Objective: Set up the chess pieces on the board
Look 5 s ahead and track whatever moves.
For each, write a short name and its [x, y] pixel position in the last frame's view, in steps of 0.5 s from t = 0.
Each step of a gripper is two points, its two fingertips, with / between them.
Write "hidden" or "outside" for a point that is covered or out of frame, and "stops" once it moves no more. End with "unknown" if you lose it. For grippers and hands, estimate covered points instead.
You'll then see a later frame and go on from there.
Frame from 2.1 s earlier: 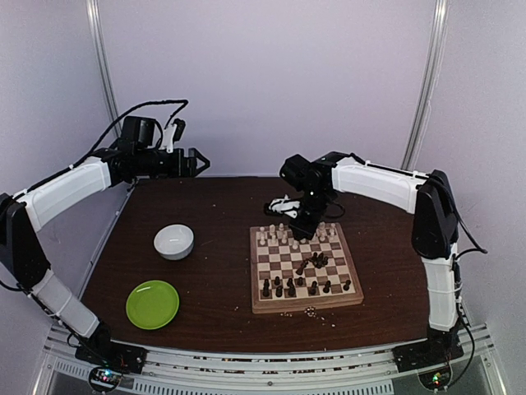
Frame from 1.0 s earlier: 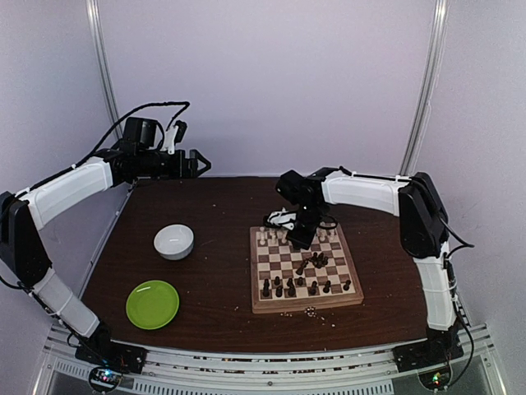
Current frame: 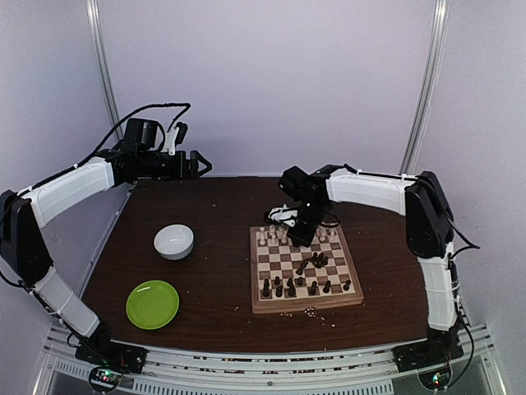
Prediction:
dark chess knight: [321, 258] [321, 258] [321, 258] [321, 258] [321, 258] [321, 257] [321, 254] [324, 244] [326, 204] [318, 187] [321, 185]
dark pawn: [315, 257] [315, 257] [315, 257] [315, 257] [316, 257] [317, 257] [318, 257] [322, 248] [322, 209] [313, 191] [315, 188]
robot's left gripper: [190, 170]/[211, 167] [190, 169]/[211, 167] [191, 171]/[212, 168] [192, 171]/[212, 168] [192, 172]/[213, 169] [193, 173]/[214, 170] [194, 173]/[214, 170] [200, 178]/[220, 174] [269, 182]/[277, 184] [306, 186]/[307, 188] [312, 185]/[312, 186]
robot's right gripper: [296, 245]/[297, 243] [318, 256]/[321, 249] [320, 258]/[323, 252] [321, 256]/[322, 252] [321, 259]/[324, 252] [322, 257]/[324, 253] [323, 251]/[325, 247] [327, 241]/[329, 237] [331, 200]/[333, 198] [326, 186]/[328, 184] [326, 184]/[327, 183]

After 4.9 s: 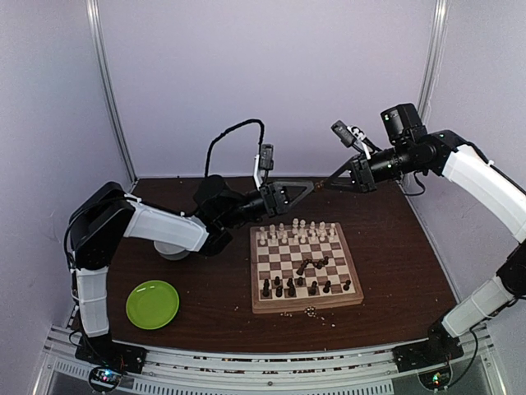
dark chess knight: [321, 185] [322, 183] [326, 191] [342, 243] [340, 284] [337, 288] stops
dark pawn: [315, 188] [316, 187] [314, 186] [296, 184] [286, 197] [283, 201] [283, 200] [284, 196] [275, 222] [278, 250] [277, 263]
robot's left gripper: [312, 184]/[312, 186] [313, 187]/[314, 188] [314, 189]/[314, 189] [293, 186]/[294, 187] [281, 199]/[283, 200] [280, 202]/[281, 203] [280, 201]/[281, 202] [280, 199]/[282, 199] [274, 207]/[276, 208] [275, 249]/[277, 251] [273, 263]/[275, 265]
robot's right gripper: [326, 184]/[327, 183] [329, 181]/[330, 179] [333, 179]/[335, 177] [347, 243]/[348, 239] [342, 284]/[342, 279] [338, 289]/[338, 284] [337, 288]/[337, 283] [337, 290]/[338, 281] [352, 258]/[354, 247] [352, 244]/[356, 234] [351, 245]/[356, 236]

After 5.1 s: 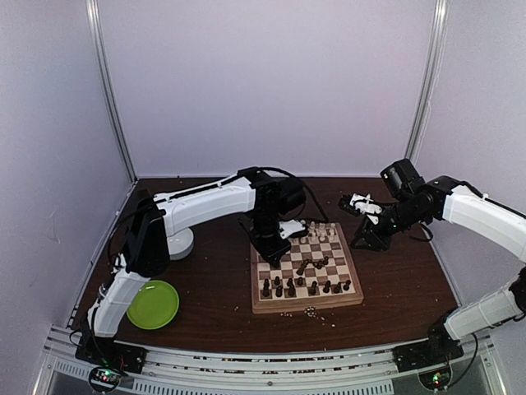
tall dark chess piece: [302, 267] [302, 267] [302, 267] [302, 267] [302, 267] [302, 267] hidden hidden hidden [310, 231] [318, 232]
robot's left gripper: [273, 264]/[275, 266] [274, 266]/[279, 272] [274, 246]/[282, 256] [279, 216]/[292, 224] [300, 249]/[313, 259] [295, 256]/[308, 267] [291, 262]/[302, 273] [290, 266]/[296, 272] [290, 259]/[294, 263] [302, 237]/[306, 240] [311, 238]/[315, 241]
robot's right gripper: [351, 246]/[355, 236] [351, 246]/[355, 236] [348, 244]/[352, 234] [347, 237]/[352, 229] [359, 230]/[366, 223] [358, 230]/[364, 224] [358, 231]/[364, 224] [358, 231]/[363, 225] [355, 228]/[361, 222] [334, 229]/[337, 229] [330, 225]/[330, 228]

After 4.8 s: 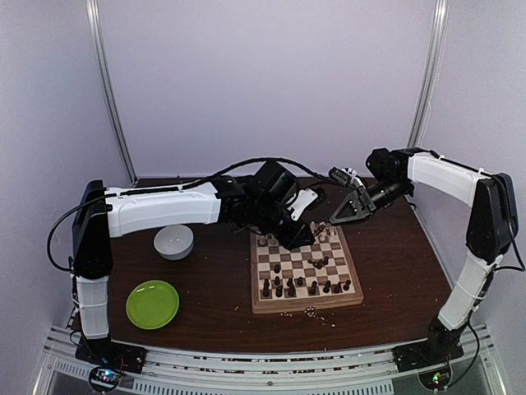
tall dark chess piece: [317, 232] [320, 231] [323, 230] [325, 228] [327, 227] [313, 252] [304, 276] [302, 284] [302, 288] stops
robot's left gripper: [309, 239]/[312, 242] [313, 238]/[316, 241] [315, 239]/[318, 242] [317, 238]/[320, 241] [294, 221]/[305, 232] [216, 168]/[231, 178] [198, 169]/[213, 176] stops
robot's right gripper: [331, 221]/[332, 224] [327, 226]/[328, 230] [324, 227]/[325, 230] [323, 231]/[323, 232] [328, 226]/[328, 227] [314, 246]/[315, 242] [303, 276]/[304, 271] [302, 284]/[302, 279] [301, 289]/[301, 284] [302, 292]/[302, 287] [301, 294]/[301, 284]

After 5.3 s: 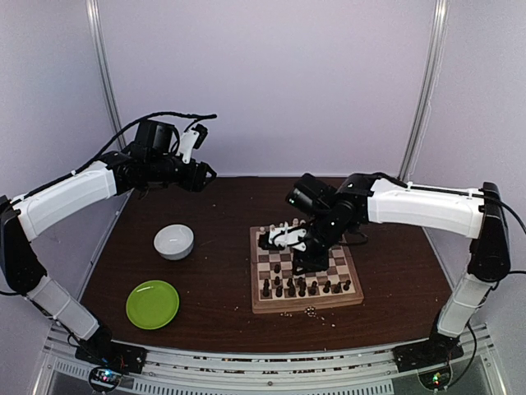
dark pawn: [277, 268] [277, 268] [277, 268] [279, 267] [292, 261] [319, 267] [315, 279] [313, 282] stops
robot's right gripper: [295, 273]/[296, 261] [278, 266]/[281, 255] [276, 270]/[279, 260] [278, 269]/[279, 266] [294, 256]/[296, 253] [323, 264]/[324, 261] [314, 278]/[315, 275] [312, 280]/[312, 277] [312, 282]/[313, 276] [316, 255]/[318, 247] [318, 264]/[320, 257]

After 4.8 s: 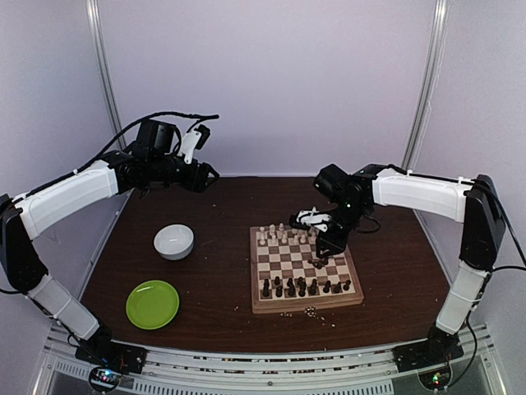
robot's left gripper: [202, 170]/[218, 177] [204, 171]/[220, 178] [250, 197]/[263, 207] [246, 208]/[261, 214] [236, 192]/[253, 198] [235, 195]/[252, 201] [234, 199]/[251, 205] [234, 199]/[250, 205] [232, 201]/[249, 207] stops
robot's right gripper: [318, 257]/[321, 250] [317, 272]/[318, 266] [333, 259]/[335, 252] [326, 267]/[325, 261] [321, 285]/[317, 278] [319, 287]/[314, 280] [317, 286]/[313, 279] [315, 276]/[312, 270] [312, 280]/[309, 271] [311, 284]/[308, 275] [309, 275]/[308, 266]

